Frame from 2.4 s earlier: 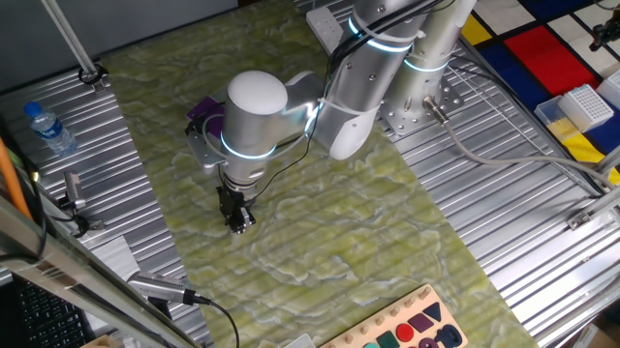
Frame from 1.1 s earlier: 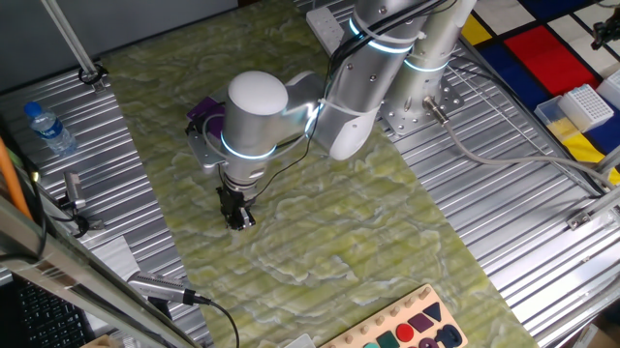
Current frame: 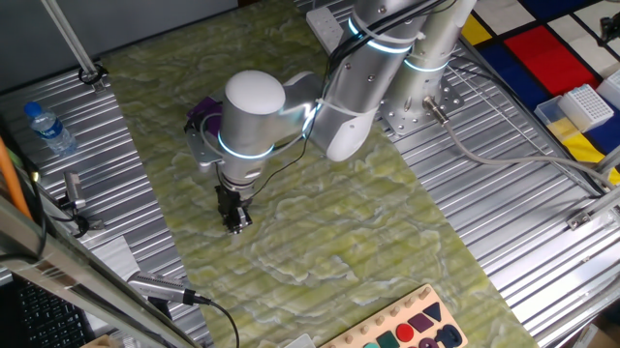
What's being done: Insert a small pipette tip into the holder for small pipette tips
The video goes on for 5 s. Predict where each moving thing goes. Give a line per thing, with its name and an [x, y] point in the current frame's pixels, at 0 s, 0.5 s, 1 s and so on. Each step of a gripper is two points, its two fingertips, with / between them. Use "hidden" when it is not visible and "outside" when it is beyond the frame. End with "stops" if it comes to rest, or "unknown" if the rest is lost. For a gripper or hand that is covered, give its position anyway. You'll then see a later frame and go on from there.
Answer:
small clear pipette tip: [233, 238] [233, 238] [233, 238] [233, 238] [233, 238] [233, 238] [233, 237] [232, 234] [231, 225] hidden hidden
gripper: [230, 230]/[227, 224] [227, 232]/[224, 225] [227, 235]/[225, 228] [227, 234]/[225, 227] [228, 234]/[225, 227] [227, 232]/[226, 229] [227, 231]/[226, 230] [226, 228]/[225, 227] [224, 220]/[223, 220] [218, 204]/[217, 204] [211, 187]/[210, 186]

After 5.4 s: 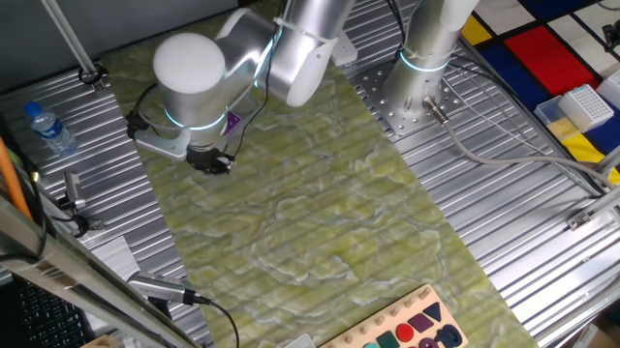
gripper: [209, 173]/[208, 173] [208, 164]/[207, 164] [207, 159]/[207, 159] [208, 158]/[207, 158] [207, 160]/[206, 160] [207, 159]/[206, 159] [209, 148]/[208, 148] [216, 130]/[215, 130] stops

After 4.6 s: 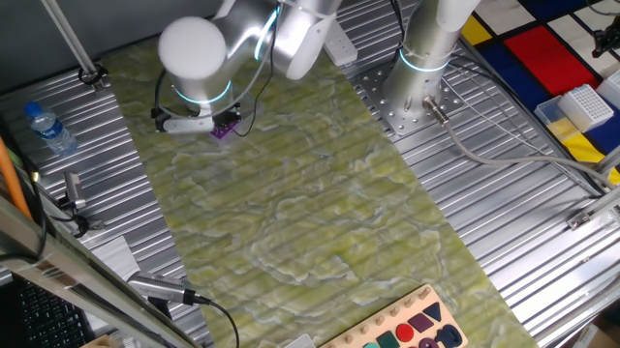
gripper: [218, 124]/[217, 124] [217, 126]/[217, 126] [217, 126]/[217, 126] [218, 125]/[217, 125] [217, 121]/[217, 121] [217, 116]/[217, 116] [216, 113]/[216, 113] [212, 104]/[212, 104] [197, 96]/[197, 96] [193, 99]/[193, 99] [193, 99]/[193, 99]

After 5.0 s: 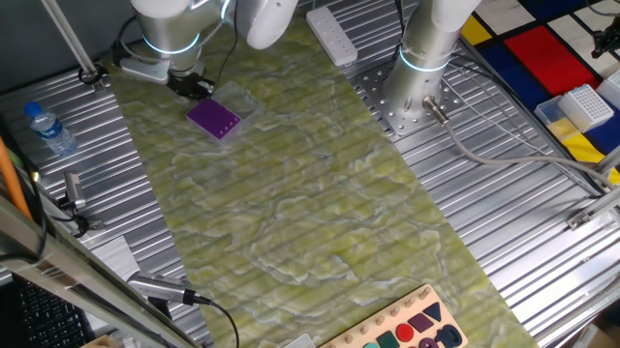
gripper: [193, 99]/[193, 99] [193, 100]/[193, 100] [192, 97]/[192, 97] [187, 94]/[184, 93] [189, 95]/[182, 93] [188, 96]/[181, 94] [185, 96]/[184, 96] [185, 95]/[185, 95] [186, 96]/[183, 95] [185, 97]/[178, 95] [183, 102]/[177, 101]

